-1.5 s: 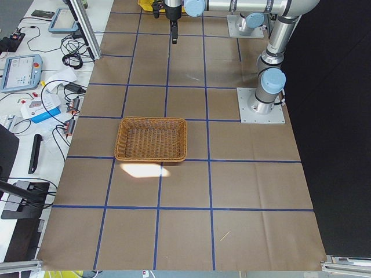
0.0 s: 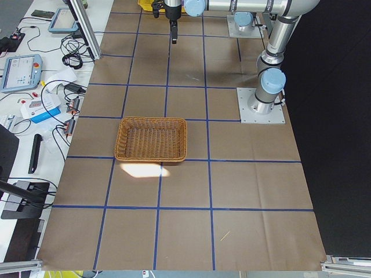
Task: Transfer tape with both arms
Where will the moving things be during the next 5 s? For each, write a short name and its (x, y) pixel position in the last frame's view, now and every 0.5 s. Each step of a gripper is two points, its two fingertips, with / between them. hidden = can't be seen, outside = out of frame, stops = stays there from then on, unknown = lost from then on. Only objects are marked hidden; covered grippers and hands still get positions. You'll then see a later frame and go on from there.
yellow tape roll: hidden hidden hidden hidden hidden hidden hidden hidden hidden (172, 31) (183, 53)
right gripper: outside outside outside outside outside outside outside outside outside (171, 29)/(170, 26) (181, 50)/(181, 47)

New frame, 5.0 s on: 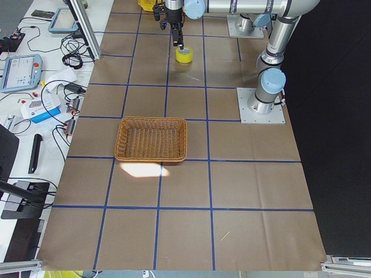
yellow tape roll: (184, 55) (183, 56) (182, 58) (181, 59) (181, 59) (178, 59) (174, 61) (167, 88) (159, 116) (155, 141) (154, 145)
left gripper: (176, 46)/(176, 42) (180, 52)/(180, 47) (184, 57)/(184, 52) (187, 62)/(186, 57) (185, 66)/(185, 61) (181, 66)/(181, 62) (175, 68)/(175, 65) (164, 96)/(165, 93) (153, 124)/(155, 121) (150, 145)/(152, 141) (155, 115)/(156, 112)

